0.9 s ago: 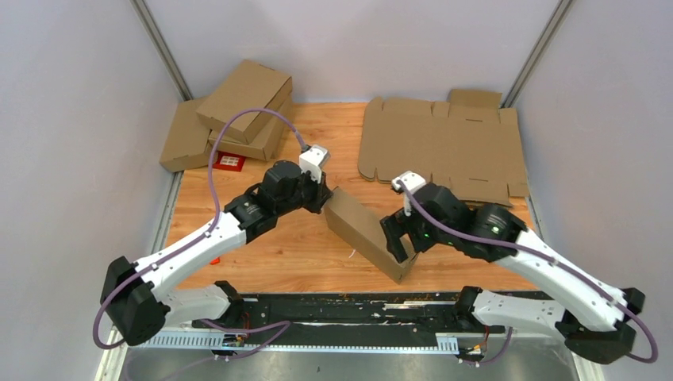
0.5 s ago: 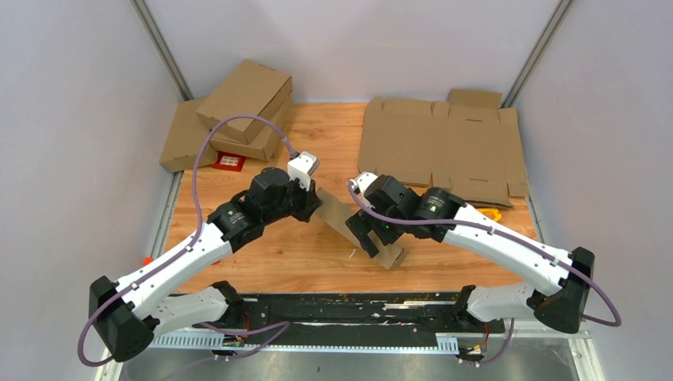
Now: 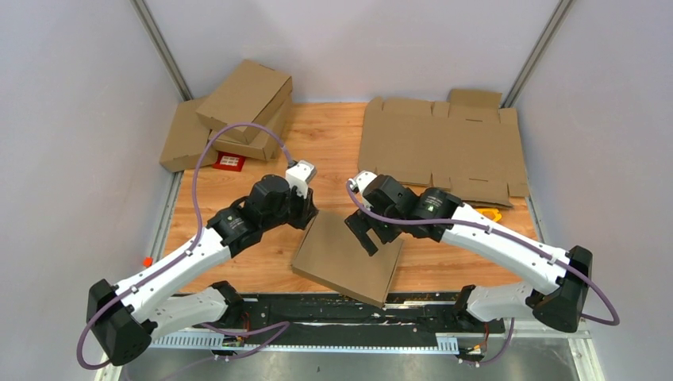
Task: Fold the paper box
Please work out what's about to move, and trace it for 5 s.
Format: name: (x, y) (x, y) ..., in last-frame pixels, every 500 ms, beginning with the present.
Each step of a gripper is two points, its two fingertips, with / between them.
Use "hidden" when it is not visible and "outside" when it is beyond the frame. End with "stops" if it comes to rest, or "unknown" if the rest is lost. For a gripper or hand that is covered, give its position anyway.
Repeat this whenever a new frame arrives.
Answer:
folded brown cardboard box: (347, 257) (347, 257) (328, 255) (286, 250) (255, 246) (247, 239) (243, 227) (223, 203) (201, 196) (197, 194) (197, 192)
robot's left gripper: (315, 209)/(317, 211) (307, 240)/(313, 243) (301, 229)/(312, 233) (268, 215)/(280, 214) (258, 248)/(284, 244) (272, 276)/(297, 272) (258, 260)/(281, 251) (231, 234)/(254, 219) (212, 235)/(234, 218) (198, 235)/(217, 214) (237, 215)/(253, 202)
robot's right gripper: (364, 243)/(390, 220) (386, 254)/(415, 247) (368, 263)/(390, 262) (289, 217)/(305, 219) (333, 205)/(352, 206) (360, 211)/(381, 209) (382, 211)/(406, 207) (377, 218)/(402, 214) stops

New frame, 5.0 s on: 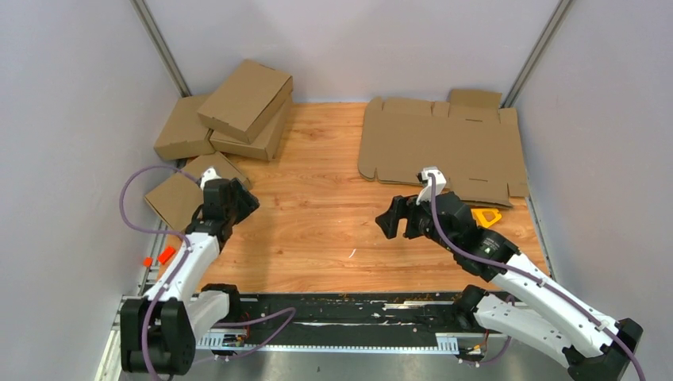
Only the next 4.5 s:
folded brown cardboard box: (197, 192) (195, 190) (193, 191) (193, 195) (189, 203) stops
robot's left gripper: (240, 211)/(254, 199) (259, 179)/(267, 175) (249, 175)/(259, 167) (248, 193)/(270, 181) (255, 183)/(279, 177) (232, 192)/(259, 190) (227, 191)/(254, 188) (221, 194)/(248, 190) (224, 193)/(250, 191) (227, 187)/(255, 186)
robot's right gripper: (377, 219)/(402, 213) (377, 216)/(402, 211) (375, 215)/(400, 209) (379, 212)/(406, 205) (400, 196)/(430, 195) (432, 182)/(465, 183) (439, 185)/(471, 187) (441, 185)/(473, 187) (440, 180)/(470, 181) (447, 181)/(478, 186)

